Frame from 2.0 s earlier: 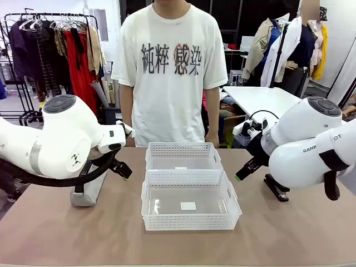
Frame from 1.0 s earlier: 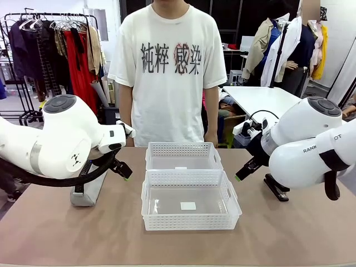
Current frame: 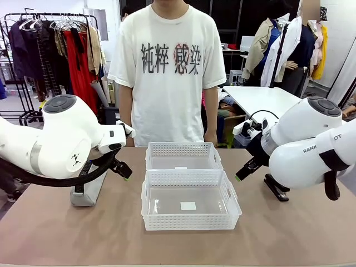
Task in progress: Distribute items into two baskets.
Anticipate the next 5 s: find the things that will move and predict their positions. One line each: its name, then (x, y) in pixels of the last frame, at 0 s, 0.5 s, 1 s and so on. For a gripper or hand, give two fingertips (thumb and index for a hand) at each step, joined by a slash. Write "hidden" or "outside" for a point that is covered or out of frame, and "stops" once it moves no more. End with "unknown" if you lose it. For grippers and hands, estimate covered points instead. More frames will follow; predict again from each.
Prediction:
robot's left gripper: (127, 178)/(108, 167) (125, 177)/(106, 167) (134, 149)/(112, 148) (141, 143)/(120, 145) (141, 143)/(121, 145) (151, 135)/(132, 143) (146, 95)/(134, 116) (133, 82)/(125, 105) (133, 84)/(124, 106) (130, 80)/(123, 105) (111, 58)/(110, 90)
robot's right gripper: (253, 167)/(237, 180) (247, 162)/(230, 172) (240, 153)/(223, 155) (241, 148)/(225, 145) (240, 149)/(224, 146) (227, 136)/(213, 123) (222, 109)/(216, 87) (233, 91)/(231, 65) (234, 91)/(233, 66) (235, 90)/(235, 63) (244, 73)/(247, 42)

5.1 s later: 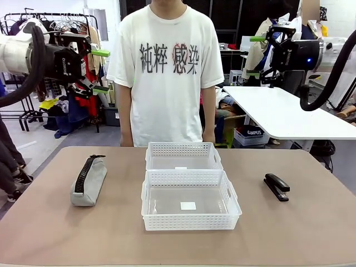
hand on the left: (132, 150)/(128, 156) (133, 150)/(129, 156) (133, 150)/(129, 156) (134, 150)/(130, 156) (135, 150)/(131, 156) (135, 150)/(132, 156) (137, 144)/(136, 150) (130, 135)/(121, 143) (119, 133)/(101, 145) (119, 136)/(101, 149) (122, 136)/(104, 150)
hand on the right: (203, 147)/(207, 153) (203, 147)/(207, 153) (203, 147)/(207, 153) (204, 147)/(208, 153) (204, 147)/(208, 153) (205, 147)/(209, 153) (206, 147)/(209, 152) (206, 145)/(209, 151) (204, 144)/(207, 149) (204, 142)/(207, 148) (208, 141)/(210, 147)
robot's left gripper: (109, 56)/(109, 89) (99, 47)/(101, 80) (96, 45)/(99, 78) stops
robot's right gripper: (246, 71)/(250, 39) (261, 71)/(265, 40) (269, 74)/(274, 41) (271, 76)/(276, 43) stops

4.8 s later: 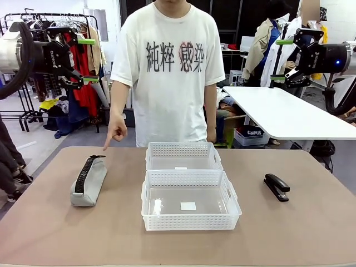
hand on the left: (122, 136)/(104, 150) (123, 136)/(105, 150) (124, 136)/(105, 149) (125, 135)/(106, 149) (126, 136)/(107, 150) (126, 137)/(108, 151) (126, 137)/(107, 151) (126, 137)/(108, 151) (127, 138)/(109, 151) (127, 138)/(110, 151) (129, 136)/(112, 149)
hand on the right: (207, 141)/(210, 146) (209, 142)/(212, 147) (211, 143)/(213, 147) (214, 144)/(215, 148) stops
robot's left gripper: (95, 44)/(99, 77) (95, 44)/(99, 77) (99, 72)/(89, 96) (94, 115)/(73, 118) (92, 128)/(69, 128) (87, 133)/(62, 130) (86, 163)/(58, 158) (94, 170)/(68, 168) (98, 172)/(74, 171) (92, 174)/(79, 174) (87, 171)/(85, 171)

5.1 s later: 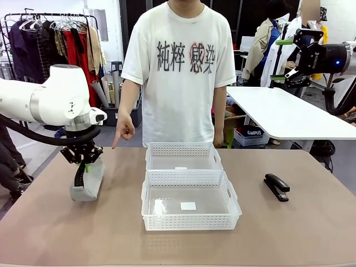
gray pencil pouch with black zipper: (87, 177) (78, 158) (77, 125) (75, 96) (76, 86) (77, 85) (77, 85) (77, 85) (78, 85) (86, 85) (102, 83)
hand on the left: (129, 136)/(113, 149) (127, 132)/(112, 142) (135, 128)/(133, 137) (141, 141)/(139, 146) (142, 144)/(140, 147) (150, 143)/(147, 151) (159, 141)/(156, 155) (164, 140)/(162, 158) (166, 141)/(163, 160) (169, 143)/(165, 161) (169, 144)/(165, 162)
hand on the right: (214, 144)/(216, 149) (214, 144)/(216, 149) (214, 144)/(215, 149) (212, 144)/(214, 149) (211, 144)/(214, 149) (208, 142)/(211, 147) (205, 141)/(207, 146) (204, 140)/(205, 145) (208, 140)/(210, 145) (215, 141)/(216, 145) (217, 144)/(217, 148)
robot's left gripper: (87, 170)/(84, 170) (78, 151)/(76, 150) (78, 115)/(75, 115) (75, 85)/(72, 85) (77, 75)/(74, 75) (78, 75)/(74, 75) (78, 75)/(74, 75) (78, 75)/(74, 75) (78, 75)/(74, 75) (86, 75)/(84, 74) (101, 74)/(99, 73)

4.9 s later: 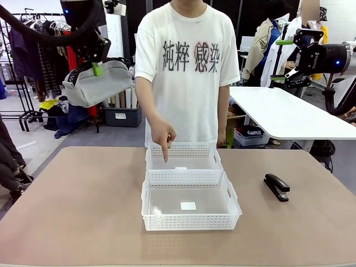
gray pencil pouch with black zipper: (99, 83) (115, 83) (136, 90) (155, 102) (164, 113) (165, 117) stops
hand on the left: (170, 144)/(166, 162) (168, 144)/(164, 163) (164, 144)/(161, 161) (149, 137)/(147, 144) (137, 135)/(135, 139) (134, 135)/(132, 140) (135, 135)/(132, 140) (137, 134)/(134, 140) (138, 134)/(136, 140) (138, 135)/(135, 140) (136, 136)/(133, 141)
hand on the right: (217, 144)/(217, 148) (217, 144)/(217, 149) (216, 137)/(217, 138) (213, 100)/(219, 84) (208, 91)/(219, 67) (206, 95)/(219, 70) (207, 93)/(220, 67) (211, 95)/(225, 74) (207, 100)/(212, 103) (203, 119)/(206, 133) (199, 136)/(204, 152)
robot's left gripper: (99, 74)/(97, 73) (114, 74)/(113, 73) (137, 84)/(136, 83) (156, 96)/(155, 94) (163, 108)/(163, 106) (163, 111)/(162, 110) stops

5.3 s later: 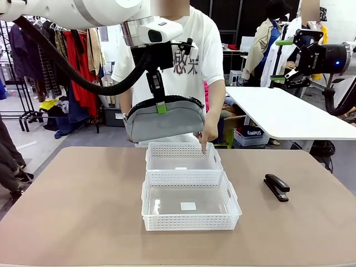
gray pencil pouch with black zipper: (165, 118) (165, 118) (165, 118) (176, 137) (185, 160) (187, 175) (186, 190) (187, 203) stops
hand on the left: (135, 137)/(132, 142) (140, 138)/(138, 143) (147, 143)/(145, 147) (147, 143)/(145, 147) (147, 143)/(145, 147) (146, 142)/(144, 147) stops
robot's left gripper: (163, 111)/(163, 110) (163, 111)/(163, 110) (163, 111)/(163, 110) (173, 128)/(173, 127) (185, 152)/(184, 150) (185, 167)/(185, 166) (185, 183)/(185, 181) (185, 198)/(185, 196) (186, 199)/(186, 197) (186, 200)/(186, 195) (185, 200)/(184, 185)

